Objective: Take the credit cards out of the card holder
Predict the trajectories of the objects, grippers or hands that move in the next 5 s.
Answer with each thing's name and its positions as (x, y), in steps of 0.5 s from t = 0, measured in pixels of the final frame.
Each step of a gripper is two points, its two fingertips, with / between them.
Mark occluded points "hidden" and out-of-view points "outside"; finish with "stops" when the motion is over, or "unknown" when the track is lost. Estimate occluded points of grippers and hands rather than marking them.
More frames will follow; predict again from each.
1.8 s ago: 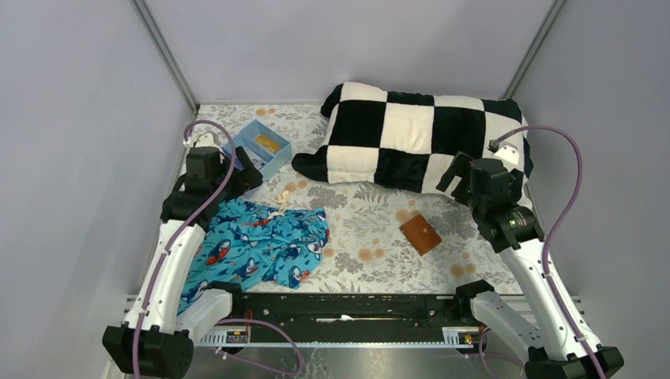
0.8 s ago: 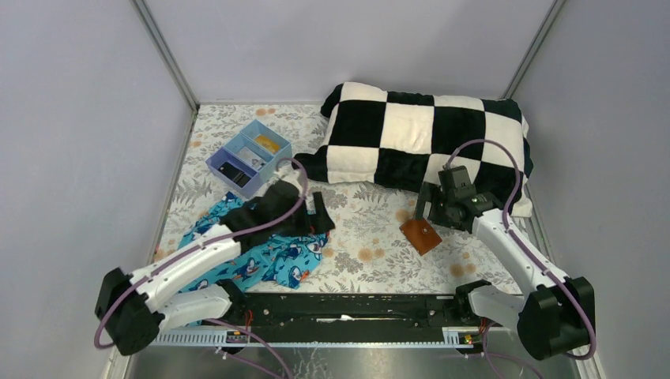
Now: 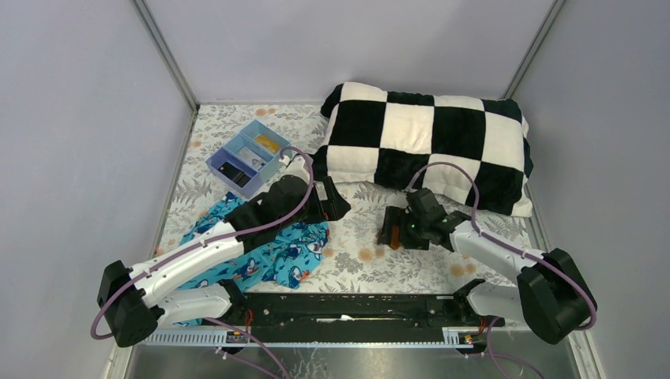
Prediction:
brown leather card holder: (399, 233) (394, 232) (390, 230) (389, 232) (386, 235) (376, 240) (372, 248) (376, 248) (370, 247) (368, 248) (378, 255)
robot's left gripper: (323, 208)/(349, 205) (324, 210)/(350, 206) (336, 216)/(363, 214) (337, 215)/(363, 214) (338, 218)/(364, 217) (334, 210)/(361, 210) (333, 212)/(360, 211) (334, 221)/(361, 220) (335, 220)/(362, 219) (328, 218)/(354, 213) (343, 227)/(364, 222)
robot's right gripper: (379, 241)/(405, 245) (391, 226)/(415, 232) (392, 223)/(412, 233) (399, 231)/(401, 232) (401, 242)/(402, 243) (382, 230)/(384, 230) (394, 236)/(404, 237) (408, 250)/(428, 256) (396, 221)/(415, 227) (358, 229)/(371, 231) (386, 256)/(397, 260)

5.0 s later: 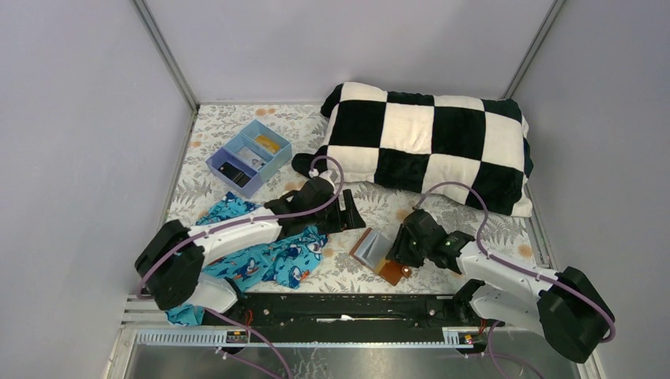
robot's left gripper: (344, 229)/(365, 225) (364, 239)/(385, 234) (367, 245)/(390, 240) (363, 244)/(387, 241) (368, 248)/(392, 246) (386, 251)/(406, 246) (399, 258)/(418, 252) (387, 226)/(405, 219) (371, 236)/(393, 229) (355, 229)/(377, 220) (368, 234)/(386, 226)
robot's right gripper: (387, 257)/(396, 260) (389, 256)/(395, 258) (390, 257)/(396, 259) (389, 256)/(395, 259) (388, 256)/(395, 259) (396, 256)/(409, 261) (420, 239)/(436, 250) (416, 237)/(426, 242) (408, 262)/(414, 264) (396, 242)/(403, 244) (387, 237)/(393, 239)

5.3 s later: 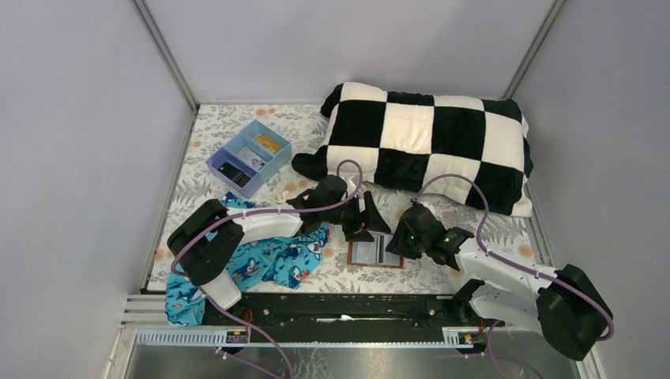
robot's left gripper: (376, 239)/(391, 231) (365, 242)/(382, 234) (360, 245)/(377, 237) (363, 245)/(378, 237) (361, 243)/(376, 235) (353, 241)/(370, 234) (347, 244)/(365, 237) (355, 240)/(374, 236) stops
robot's right gripper: (387, 248)/(393, 250) (374, 243)/(380, 245) (376, 245)/(381, 248) (375, 246)/(378, 248) (380, 247)/(380, 247) (381, 248)/(382, 249) (377, 246)/(379, 247) (377, 243)/(378, 244) (375, 244)/(378, 246) (371, 242)/(373, 245) (372, 244)/(373, 244)

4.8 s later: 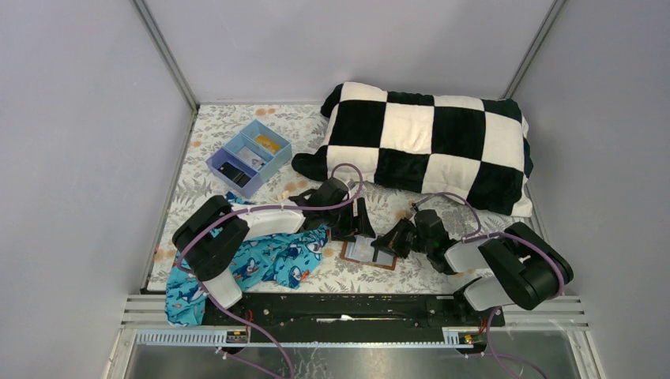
robot's right gripper: (372, 244)/(372, 244) (373, 245)/(374, 246) (375, 245)/(375, 245) (379, 247)/(379, 247) (373, 244)/(373, 244) (372, 245)/(372, 245) (373, 245)/(373, 245) (374, 245)/(374, 245) (376, 246)/(376, 246) (377, 246)/(377, 246) (386, 246)/(386, 246)

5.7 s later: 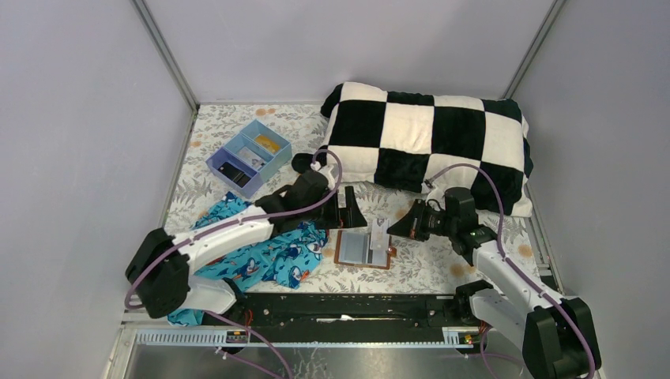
white credit card: (380, 233) (372, 221) (370, 221) (367, 220) (338, 196) (270, 143) (263, 141) (258, 155) stops
robot's left gripper: (343, 225)/(366, 223) (338, 221)/(356, 219) (361, 223)/(368, 219) (370, 218)/(370, 218) (339, 189)/(339, 189) (265, 136)/(265, 136) (260, 140)/(260, 140) (254, 147)/(254, 147) (251, 142)/(251, 142) (250, 150)/(250, 150) (246, 154)/(251, 145)
robot's right gripper: (388, 230)/(388, 230) (380, 218)/(380, 218) (378, 217)/(378, 217) (378, 219)/(378, 219) (382, 201)/(398, 209) (391, 196)/(414, 206) (402, 171)/(428, 182) (399, 164)/(426, 175) (400, 161)/(427, 172) (400, 152)/(427, 164) (401, 153)/(428, 165)

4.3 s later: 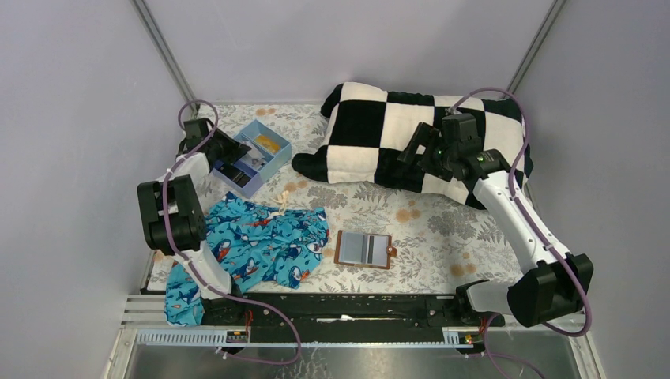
robot's left gripper: (249, 148)/(249, 148) (248, 154)/(251, 148) (240, 152)/(246, 143) (304, 179)/(314, 175) (344, 242)/(354, 241) (358, 247)/(366, 244) (361, 248)/(369, 246) (363, 248)/(370, 246) (362, 248)/(367, 246) (362, 248)/(363, 248) (358, 247)/(358, 247)
robot's right gripper: (401, 156)/(428, 168) (400, 153)/(427, 165) (400, 153)/(427, 165) (390, 222)/(412, 230) (378, 247)/(391, 252) (374, 247)/(383, 250) (377, 247)/(386, 250) (377, 247)/(385, 250) stops

